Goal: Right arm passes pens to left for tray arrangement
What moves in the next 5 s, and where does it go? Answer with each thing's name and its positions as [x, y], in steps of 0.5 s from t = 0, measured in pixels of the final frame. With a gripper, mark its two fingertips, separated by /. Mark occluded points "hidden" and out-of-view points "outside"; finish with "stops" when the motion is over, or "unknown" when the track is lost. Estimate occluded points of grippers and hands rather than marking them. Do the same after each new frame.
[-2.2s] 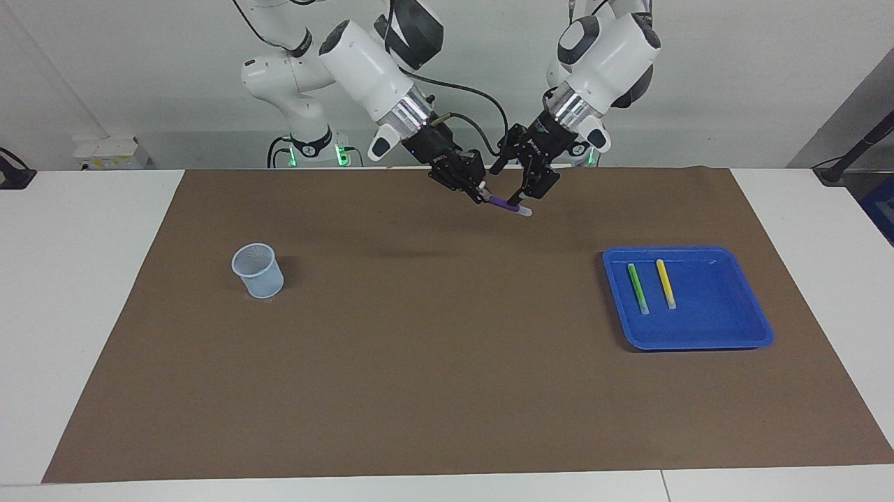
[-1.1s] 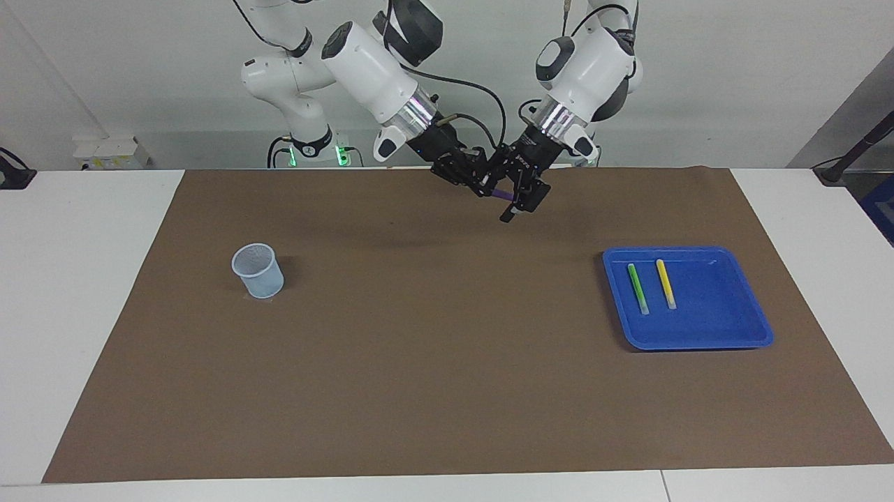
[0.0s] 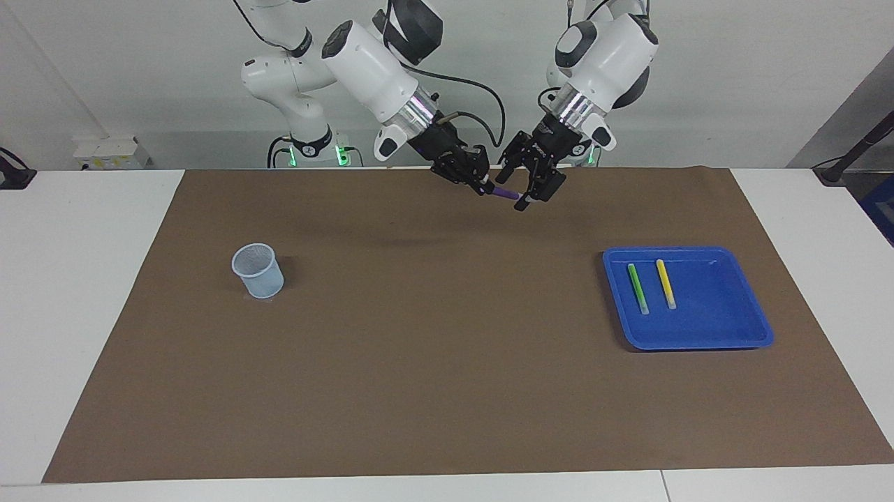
purple pen: [506, 194] [506, 194] [506, 194] [505, 197] [504, 200] [502, 196] [504, 191] [547, 189] [624, 189] [674, 201] [697, 235]
robot's left gripper: [518, 208]/[500, 183] [521, 212]/[501, 188] [518, 214]/[499, 190] [514, 216]/[499, 198] [505, 210]/[501, 205] [501, 206]/[497, 201] [499, 202]/[496, 197] [540, 200]/[542, 196] [620, 195]/[626, 194] [668, 201]/[676, 200] [693, 238]/[700, 238]
robot's right gripper: [485, 192]/[492, 191] [484, 193]/[491, 192] [484, 193]/[491, 192] [484, 193]/[490, 192] [484, 193]/[490, 192] [481, 193]/[493, 191] [434, 206]/[470, 195] [345, 217]/[385, 206] [284, 206]/[327, 198] [252, 204]/[298, 199] [236, 197]/[283, 193]

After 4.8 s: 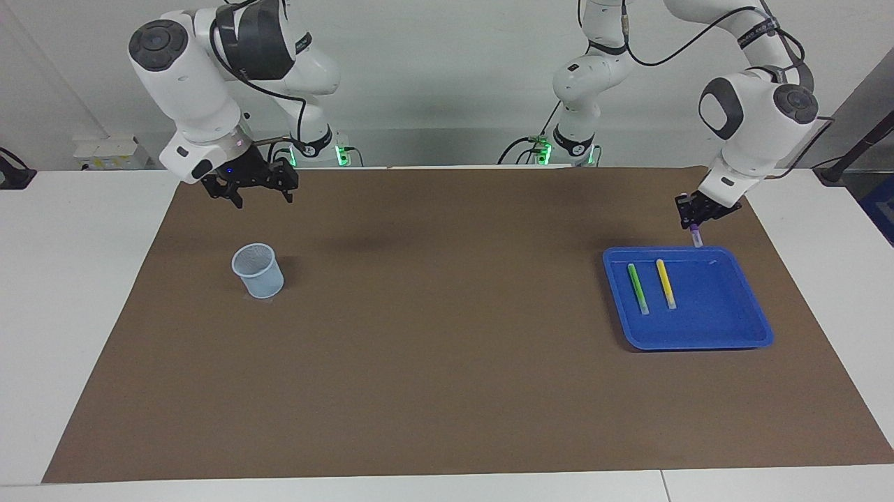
purple pen: [693, 224] [706, 256] [705, 280] [705, 289] stops
robot's left gripper: [686, 225]/[693, 225] [700, 258]/[708, 258] [700, 284]/[707, 284] [700, 294]/[708, 294] [691, 294]/[719, 294] [686, 293]/[723, 292] [699, 281]/[738, 279] [686, 263]/[727, 258] [667, 240]/[709, 231] [671, 210]/[713, 200] [691, 191]/[732, 180]
robot's right gripper: [243, 204]/[289, 199] [246, 198]/[293, 192] [240, 200]/[287, 194] [240, 200]/[286, 195] [235, 199]/[282, 193] [217, 184]/[267, 179] [209, 184]/[259, 181] stops

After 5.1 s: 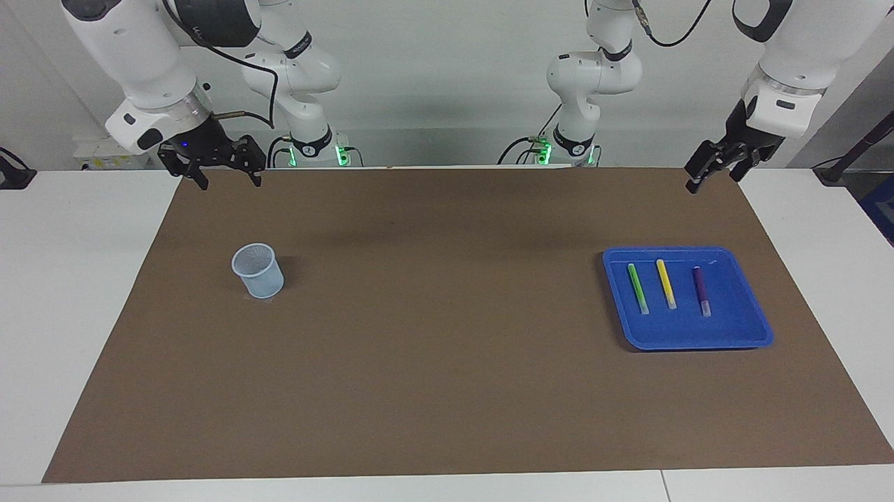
robot's left gripper: [694, 189]/[735, 177] [676, 194]/[718, 185] [671, 198]/[714, 189] [671, 188]/[713, 179] stops
robot's right gripper: [207, 186]/[257, 182] [207, 188]/[257, 185] [203, 190]/[254, 187] [200, 189]/[252, 186] [200, 189]/[251, 186] [200, 189]/[251, 186] [197, 181]/[249, 178] [181, 141]/[236, 138] stops

